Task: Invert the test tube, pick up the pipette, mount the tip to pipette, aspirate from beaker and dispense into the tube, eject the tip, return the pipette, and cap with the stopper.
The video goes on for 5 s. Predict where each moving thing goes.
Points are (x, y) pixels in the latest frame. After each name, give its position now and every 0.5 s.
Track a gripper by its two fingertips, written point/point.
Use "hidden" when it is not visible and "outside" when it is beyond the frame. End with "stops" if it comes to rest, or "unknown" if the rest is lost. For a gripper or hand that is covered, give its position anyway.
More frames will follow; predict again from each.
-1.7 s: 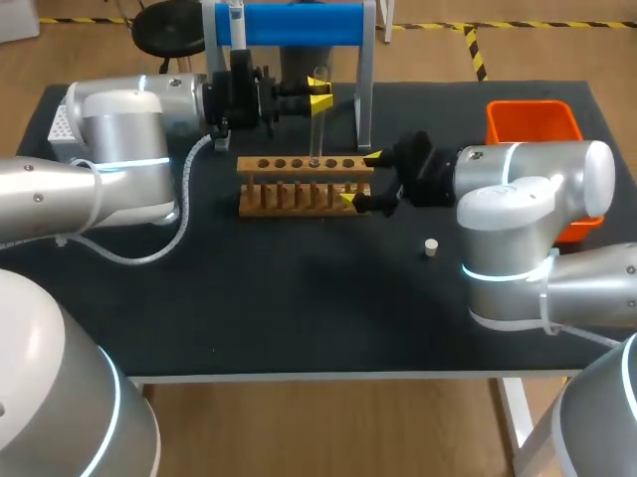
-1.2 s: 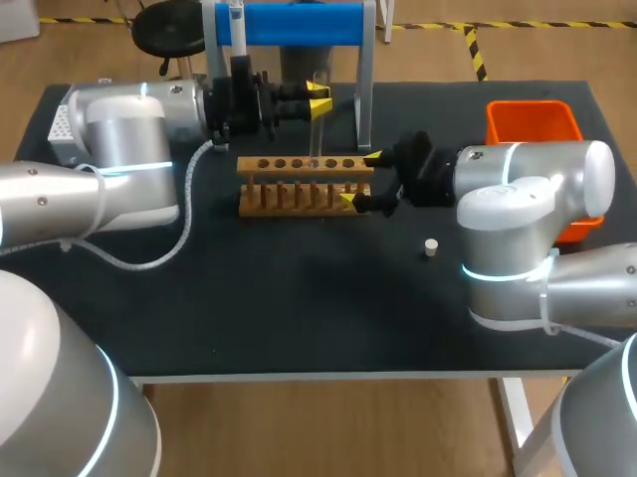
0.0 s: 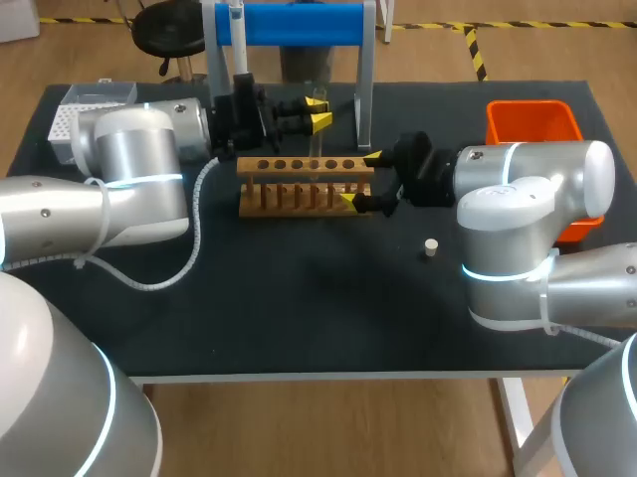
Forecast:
clear glass test tube: (317, 134) (316, 133) (317, 136) (316, 141) (314, 146) (314, 150) stops
robot's left gripper: (329, 107)/(332, 114) (328, 107)/(331, 114) (329, 110)/(331, 116) (328, 115)/(330, 122) (325, 120)/(328, 127) (324, 124)/(326, 131) (320, 118)/(328, 138) (282, 109)/(298, 139) (219, 123)/(242, 154) (208, 127)/(233, 158) (148, 133)/(181, 160)

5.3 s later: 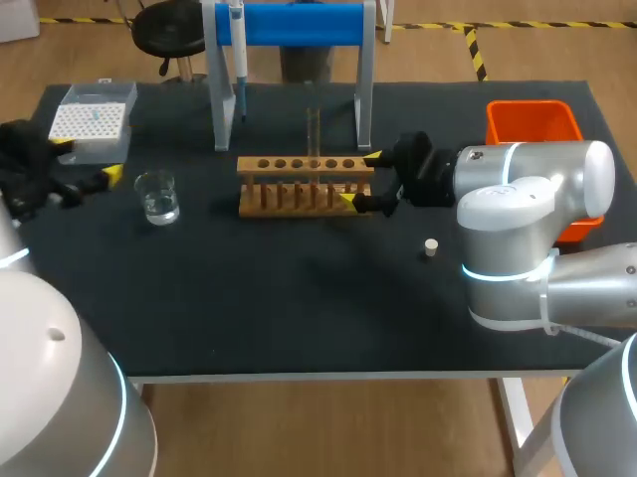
robot's left gripper: (72, 145)/(113, 167) outside/(47, 165) (9, 134)/(58, 146) (28, 128)/(75, 137) (42, 120)/(86, 127) (47, 114)/(89, 120) (47, 114)/(90, 120) (47, 114)/(90, 120) (50, 112)/(93, 118) (64, 110)/(106, 117) (70, 111)/(111, 116)

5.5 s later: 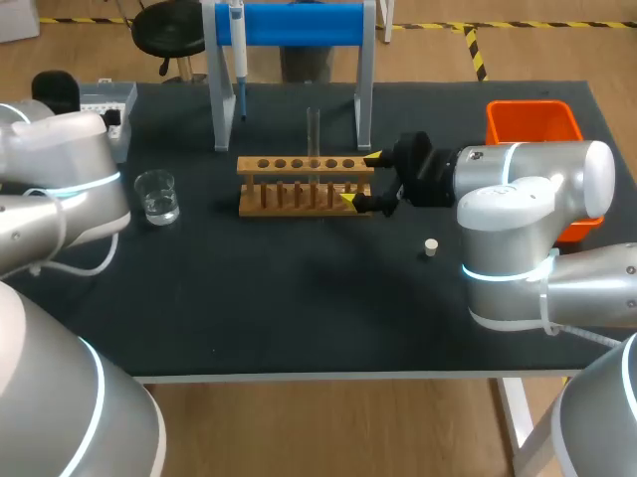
robot's left gripper: (76, 109)/(115, 112) (82, 110)/(111, 112) (86, 110)/(105, 112) (86, 109)/(105, 111) (86, 109)/(104, 111) (91, 109)/(101, 111) (95, 109)/(98, 110) (92, 105)/(95, 105) (90, 100)/(93, 100) (88, 95)/(92, 95) (88, 91)/(91, 92)

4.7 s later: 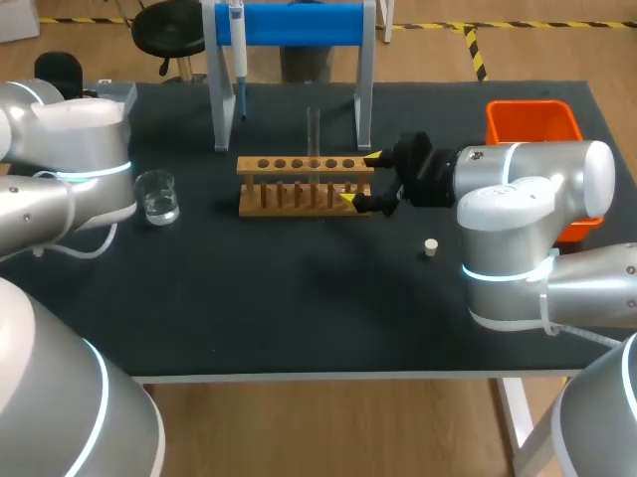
translucent blue pipette tip: hidden hidden hidden hidden hidden (116, 91) (143, 101) (204, 120) (260, 135) (282, 145) (284, 146)
robot's left gripper: (89, 94)/(92, 94) (87, 88)/(90, 89) (86, 82)/(90, 83) (99, 70)/(102, 71) (122, 72)/(125, 74) (112, 72)/(115, 74) (147, 80)/(148, 82) (225, 107)/(226, 110) (276, 119)/(277, 122) (293, 127)/(295, 129) (293, 127)/(294, 129)

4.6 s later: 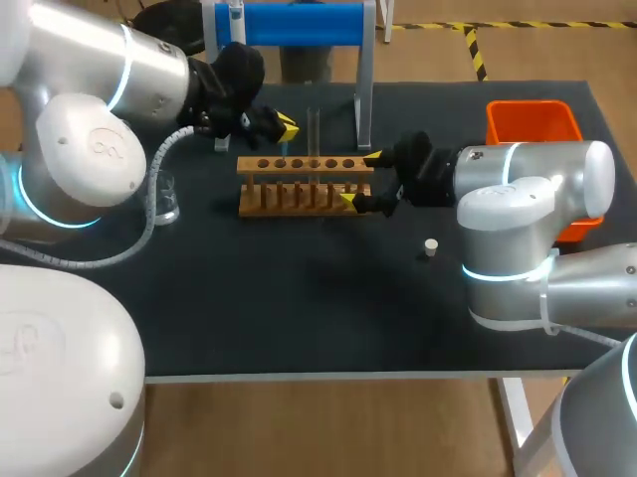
translucent blue pipette tip: (285, 146) (284, 146) (284, 146) (284, 146) (284, 146) (283, 146) (283, 146) (283, 146) (283, 146) (286, 147) (301, 152)
robot's right gripper: (340, 197)/(360, 164) (339, 194)/(359, 162) (355, 190)/(367, 154) (364, 189)/(364, 149) (337, 187)/(333, 149) (317, 181)/(311, 143) (300, 171)/(294, 133) (283, 172)/(276, 135) (273, 169)/(267, 134) (268, 161)/(265, 141) (267, 151)/(267, 148)

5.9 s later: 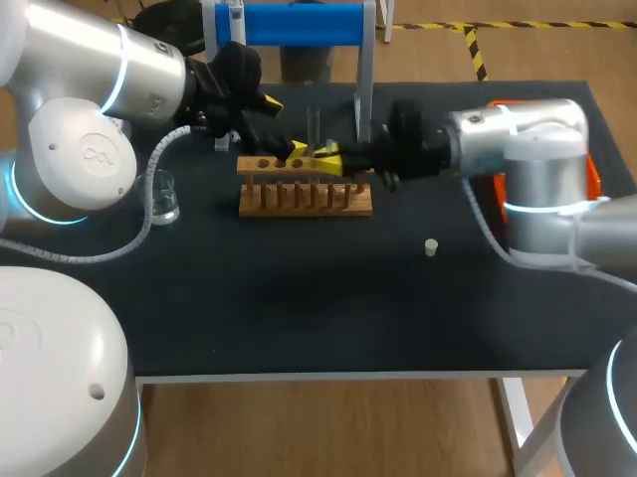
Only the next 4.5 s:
translucent blue pipette tip: (329, 160) (396, 175) (443, 188) (452, 191) stops
robot's left gripper: (282, 111)/(304, 146) (282, 111)/(304, 146) (282, 111)/(304, 146) (282, 111)/(304, 146) (282, 111)/(304, 146) (272, 105)/(296, 139) (218, 82)/(251, 111) (198, 61)/(237, 86) (190, 53)/(233, 70) (190, 46)/(236, 58)
robot's right gripper: (315, 164)/(315, 161) (386, 177)/(385, 175) (426, 191)/(425, 188) (435, 193)/(434, 190) stops

